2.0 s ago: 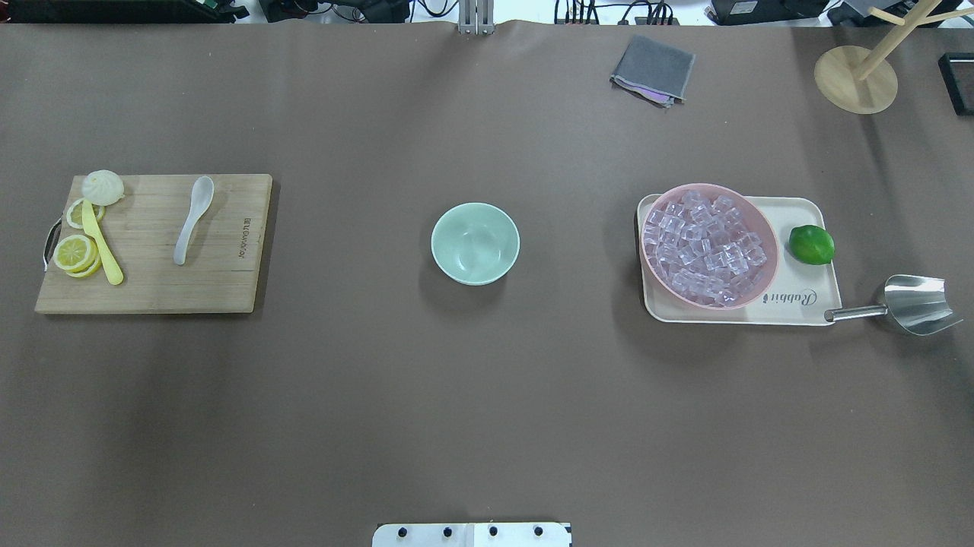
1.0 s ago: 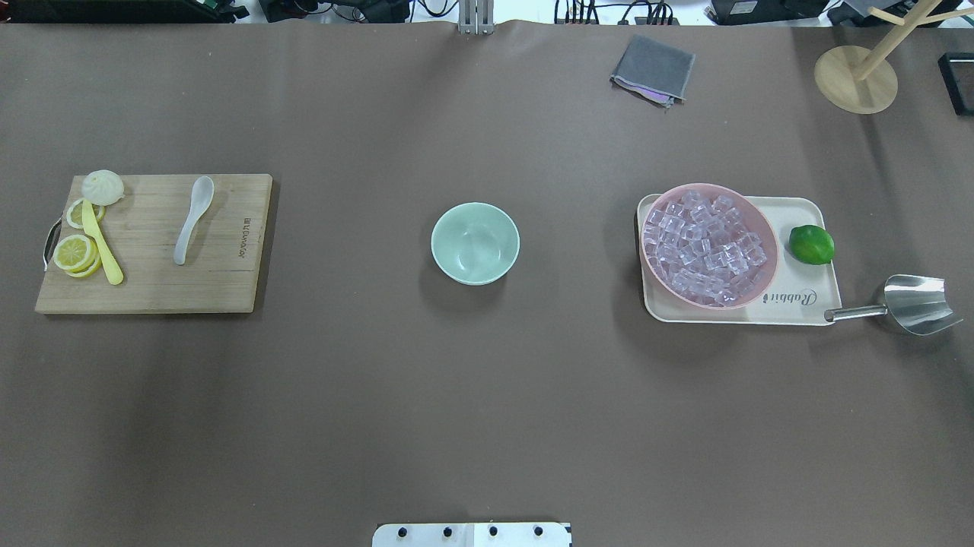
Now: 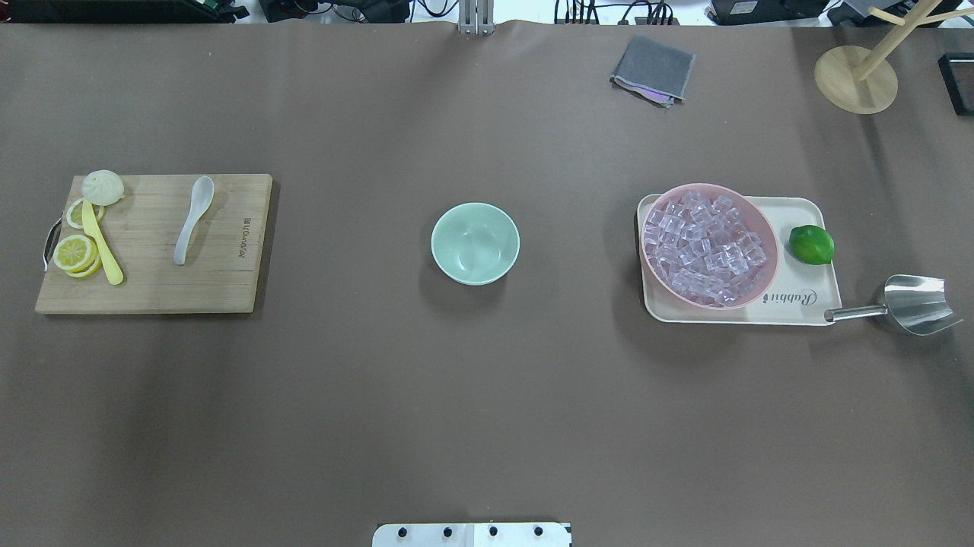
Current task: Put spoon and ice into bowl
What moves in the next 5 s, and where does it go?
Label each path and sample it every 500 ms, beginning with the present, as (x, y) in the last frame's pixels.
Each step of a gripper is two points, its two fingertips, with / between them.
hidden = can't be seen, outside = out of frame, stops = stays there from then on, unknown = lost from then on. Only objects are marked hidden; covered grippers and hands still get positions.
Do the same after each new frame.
robot's left gripper: outside outside outside outside (15, 151)/(73, 159) (141, 195)/(196, 203) (172, 213)/(220, 224) (176, 223)/(217, 232) (185, 228)/(208, 234) (190, 232)/(204, 235) (197, 229)/(206, 231)
robot's right gripper: outside outside outside outside outside (938, 148)/outside (911, 141)/(964, 146) (893, 140)/(947, 144) stops

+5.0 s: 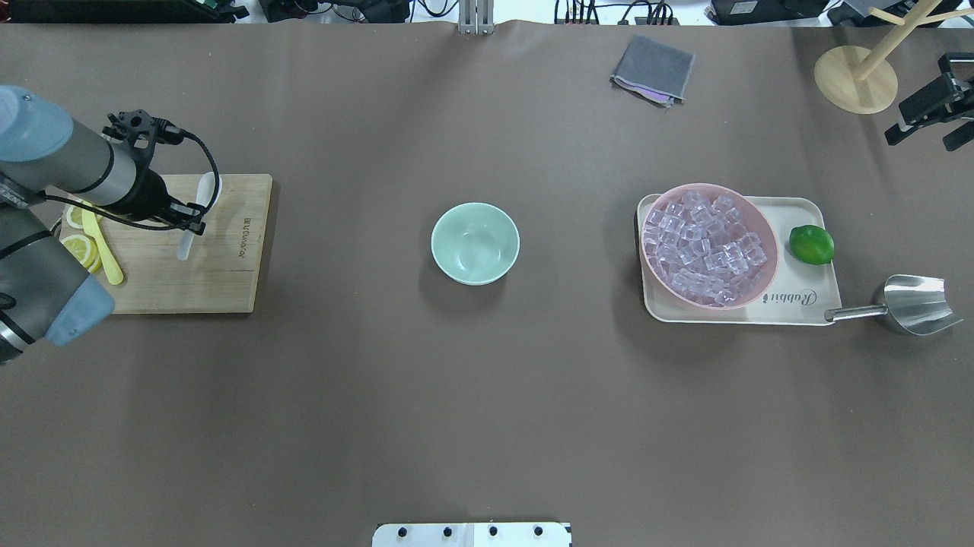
white ceramic spoon: (198, 213) (223, 165) (279, 151) (341, 174) (367, 199) (375, 208) (375, 208) (373, 209) stops
robot's left gripper: (197, 228)/(205, 230) (217, 178)/(227, 180) (274, 169)/(283, 173) (327, 188)/(336, 194) (355, 216)/(364, 223) (360, 218)/(368, 225) (358, 218)/(366, 226) stops
robot's right gripper: (891, 139)/(945, 144) (886, 131)/(940, 135) (866, 135)/(922, 143) (848, 145)/(904, 152) (833, 144)/(891, 151) (721, 177)/(782, 181) (689, 197)/(743, 198) (683, 194)/(733, 194) (682, 197)/(732, 197) (673, 209)/(723, 209) (677, 213)/(723, 213)

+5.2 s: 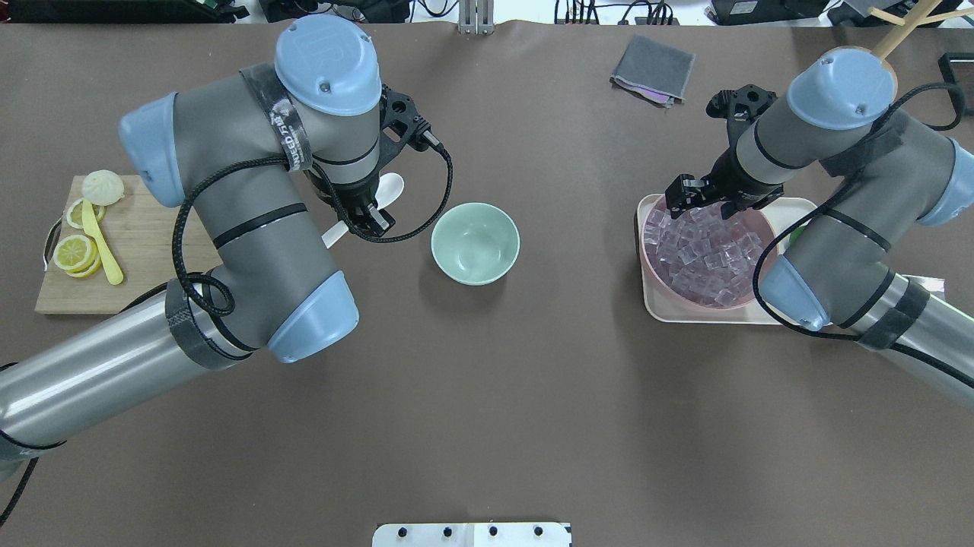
white ceramic spoon: (367, 208) (368, 207) (365, 204) (368, 209) (381, 232) (397, 255) hidden hidden (463, 261) stops
clear ice cube: (696, 216) (703, 222) (705, 221) (704, 213) (693, 207) (678, 201) (671, 198) (665, 195) (658, 191) (647, 186) (568, 190)
robot's left gripper: (351, 219)/(359, 227) (351, 219)/(359, 226) (350, 216)/(358, 223) (350, 216)/(358, 223) (364, 242)/(371, 250) (392, 256)/(399, 264) (416, 245)/(423, 253) (442, 232)/(452, 243) (419, 207)/(461, 248) (306, 140)/(360, 180) (203, 50)/(270, 85)
robot's right gripper: (681, 215)/(724, 214) (690, 216)/(717, 216) (696, 213)/(711, 213) (701, 204)/(716, 204) (688, 196)/(703, 197) (670, 191)/(685, 191) (664, 189)/(679, 189) (663, 189)/(678, 189) (660, 186)/(675, 187) (627, 172)/(642, 173) (537, 190)/(551, 191)

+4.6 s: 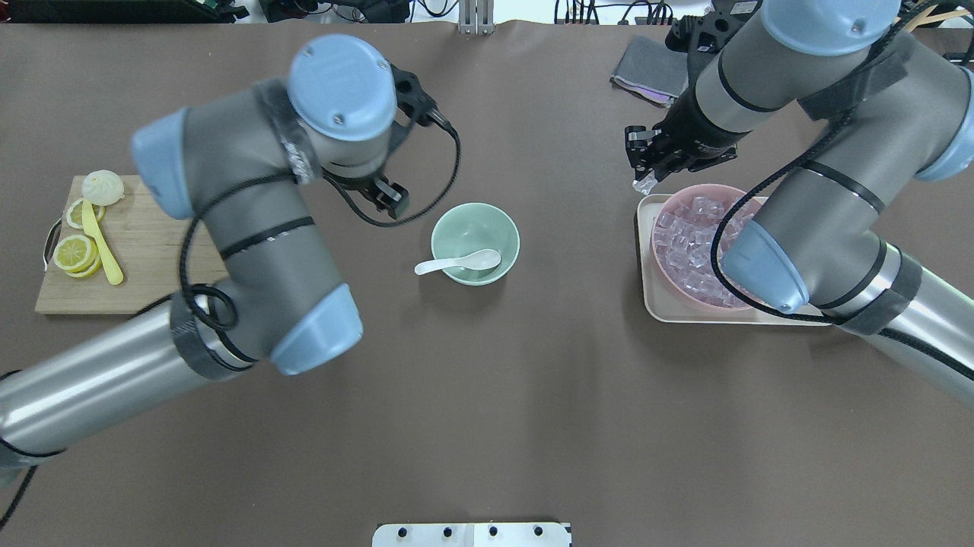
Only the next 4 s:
clear ice cube: (644, 184) (555, 195) (511, 222) (479, 241) stops
robot's left gripper: (280, 116)/(338, 155) (188, 42)/(255, 76) (155, 26)/(224, 57) (142, 29)/(211, 58) (19, 21)/(91, 46) outside outside outside outside
robot's right gripper: (608, 172)/(623, 173) (521, 197)/(536, 199) (486, 215)/(500, 216) (470, 188)/(521, 193) (625, 136)/(690, 135) (839, 131)/(901, 128) outside outside outside

